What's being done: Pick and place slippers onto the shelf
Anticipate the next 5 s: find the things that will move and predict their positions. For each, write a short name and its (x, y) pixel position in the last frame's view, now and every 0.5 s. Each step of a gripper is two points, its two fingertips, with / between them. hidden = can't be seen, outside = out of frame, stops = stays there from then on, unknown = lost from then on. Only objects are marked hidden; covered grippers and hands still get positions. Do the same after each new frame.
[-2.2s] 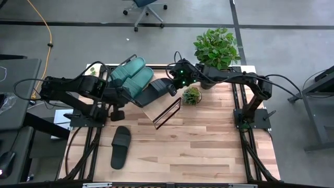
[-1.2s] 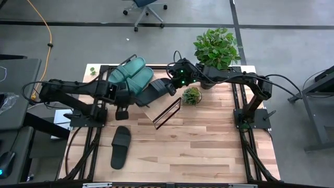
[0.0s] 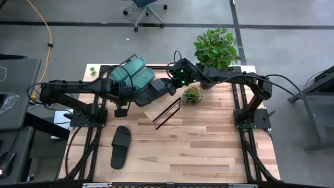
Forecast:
robot's left gripper: (125, 101)/(125, 101) (127, 100)/(127, 100) (127, 100)/(127, 100) (127, 100)/(127, 100) (124, 99)/(124, 99) (128, 100)/(128, 100) (131, 100)/(131, 100) (139, 99)/(139, 99) (147, 100)/(148, 101) (149, 90)/(153, 89) (151, 92)/(155, 91)
robot's right gripper: (165, 86)/(165, 86) (167, 87)/(167, 87) (166, 89)/(166, 88) (163, 88)/(163, 88) (165, 88)/(165, 88) (165, 94)/(165, 94) (163, 93)/(163, 93) (162, 93)/(162, 93) (176, 86)/(176, 86) (188, 86)/(188, 86) (188, 89)/(188, 89)

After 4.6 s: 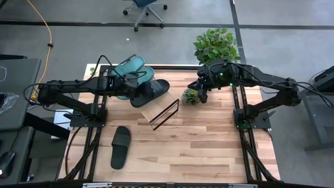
robot's left gripper: (149, 90)/(153, 90) (151, 92)/(156, 91) (152, 91)/(156, 89) (152, 90)/(154, 89) (153, 89)/(153, 89) (151, 88)/(151, 88) (149, 87)/(149, 87) (148, 87)/(149, 87) (144, 88)/(147, 87) (140, 91)/(142, 92) (130, 117)/(129, 119)

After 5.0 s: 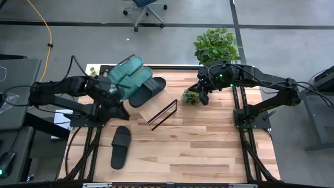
robot's left gripper: (130, 117)/(129, 119) (118, 132)/(116, 136) (116, 142)/(115, 145) (114, 150)/(114, 151) (118, 144)/(118, 144) (122, 145)/(122, 145) (119, 149)/(119, 149) (122, 148)/(121, 148) (121, 143)/(118, 149) (122, 137)/(120, 142) (122, 140)/(122, 141)
robot's right gripper: (189, 90)/(189, 90) (189, 86)/(189, 86) (190, 83)/(190, 83) (191, 82)/(191, 82) (194, 85)/(194, 85) stops

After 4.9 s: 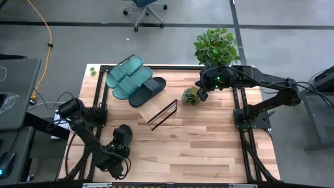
black slipper: (121, 146) (125, 149) (131, 150) (141, 136) (150, 118) (154, 100) (158, 93) (159, 93) (160, 94) (161, 96) (162, 97)
robot's left gripper: (122, 140)/(122, 140) (123, 142)/(123, 142) (133, 144)/(133, 144) (146, 128)/(146, 128) (152, 114)/(152, 114) (154, 93)/(154, 93) (162, 92)/(162, 92) (166, 83)/(166, 83) (167, 79)/(167, 79) (167, 94)/(167, 94) (168, 91)/(168, 91)

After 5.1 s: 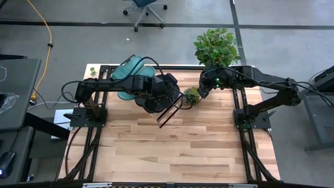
robot's left gripper: (168, 91)/(168, 91) (168, 91)/(168, 91) (168, 92)/(168, 92) (170, 90)/(167, 93) (164, 88)/(162, 90) (157, 80)/(157, 80) (147, 97)/(147, 97) (139, 98)/(139, 98) stops
robot's right gripper: (200, 81)/(200, 81) (200, 81)/(200, 81) (200, 81)/(200, 81) (200, 81)/(200, 81) (199, 81)/(199, 81) (188, 88)/(188, 88) (183, 95)/(183, 95) (182, 95)/(182, 95) (177, 97)/(177, 97) (176, 97)/(176, 97) (173, 99)/(173, 99)

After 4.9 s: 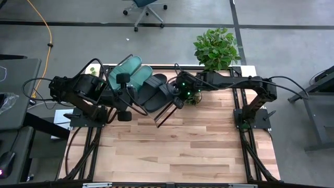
robot's right gripper: (174, 99)/(174, 99) (178, 95)/(178, 95) (178, 93)/(178, 93) (175, 92)/(175, 92) (175, 89)/(177, 87) (174, 88)/(177, 87) (172, 90)/(175, 89) (170, 90)/(173, 89) stops

